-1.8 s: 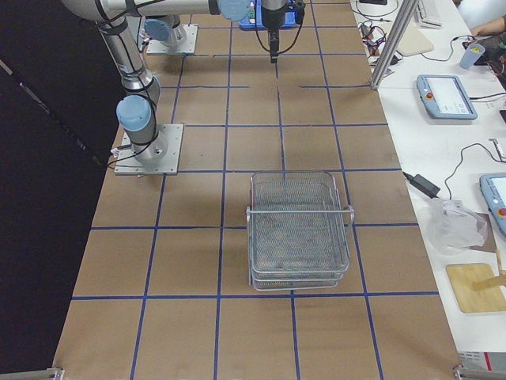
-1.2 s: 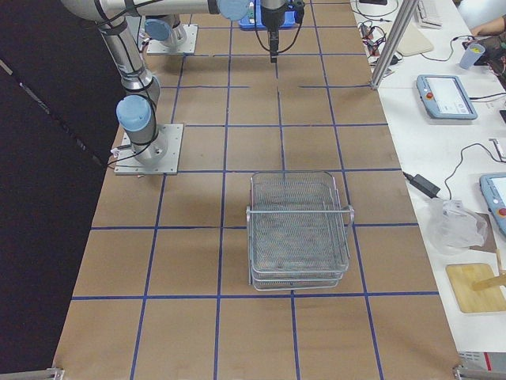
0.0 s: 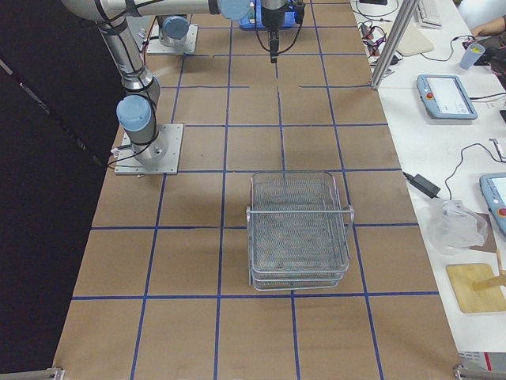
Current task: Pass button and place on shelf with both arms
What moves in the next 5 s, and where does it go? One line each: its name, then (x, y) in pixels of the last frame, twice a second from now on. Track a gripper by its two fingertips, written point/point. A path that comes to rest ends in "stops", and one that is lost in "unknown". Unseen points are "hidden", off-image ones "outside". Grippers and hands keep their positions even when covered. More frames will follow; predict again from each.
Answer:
red push button: hidden hidden hidden hidden hidden hidden hidden (296, 40) (292, 41) (284, 44) (277, 43)
robot's left gripper: (275, 8)/(274, 16) (271, 15)/(269, 23) (267, 21)/(266, 26) (269, 20)/(268, 23) (281, 11)/(278, 14) (288, 16)/(284, 18) (292, 31)/(287, 31) (297, 42)/(290, 42) (299, 49)/(292, 49) (293, 52)/(285, 52) (280, 48)/(272, 48)
robot's right gripper: (273, 48)/(274, 64) (273, 47)/(274, 63) (273, 47)/(274, 63) (273, 48)/(274, 63) (275, 47)/(276, 63) (279, 54)/(283, 73) (275, 69)/(287, 89) (259, 65)/(279, 80) (253, 50)/(276, 58) (257, 48)/(282, 48) (262, 45)/(286, 44)

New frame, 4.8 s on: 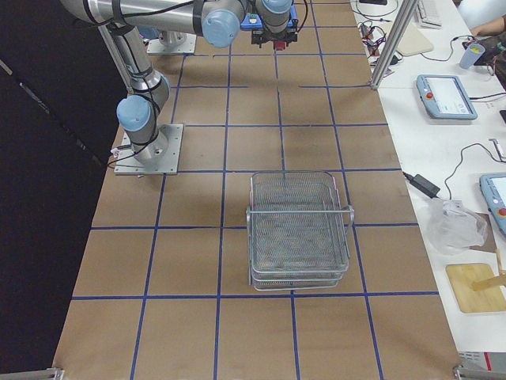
red push button: (279, 45) (274, 40) (269, 36) (265, 32) (263, 32) (262, 31) (261, 30) (260, 30) (260, 30) (260, 30) (270, 62)
robot's left gripper: (284, 51)/(276, 51) (276, 44)/(268, 44) (273, 40)/(265, 40) (269, 38)/(261, 39) (268, 38)/(260, 38) (268, 37)/(259, 37) (267, 36)/(259, 36) (264, 37)/(256, 37) (263, 37)/(254, 37) (270, 32)/(248, 33) (275, 18)/(253, 22)
robot's right gripper: (262, 46)/(286, 46) (261, 45)/(286, 44) (254, 41)/(278, 41) (249, 36)/(274, 37) (250, 30)/(274, 31) (247, 25)/(271, 26) (245, 28)/(270, 29) (250, 29)/(266, 29) (254, 28)/(265, 28) (255, 28)/(266, 28) (260, 39)/(271, 38)

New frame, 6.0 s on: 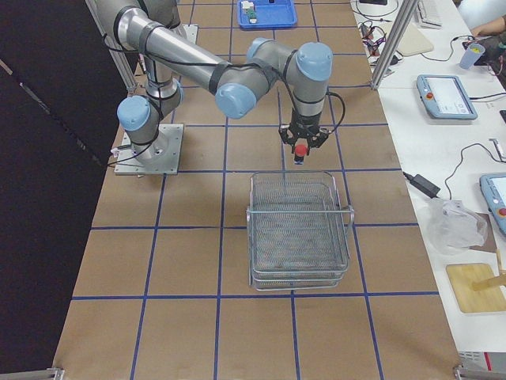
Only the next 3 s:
red push button: (300, 154) (299, 170) (298, 185) (297, 187) stops
robot's right gripper: (292, 151)/(305, 153) (293, 180)/(306, 182) (291, 184)/(304, 186) (286, 181)/(308, 185) (280, 158)/(302, 165) (279, 100)/(299, 109) (274, 57)/(289, 67)

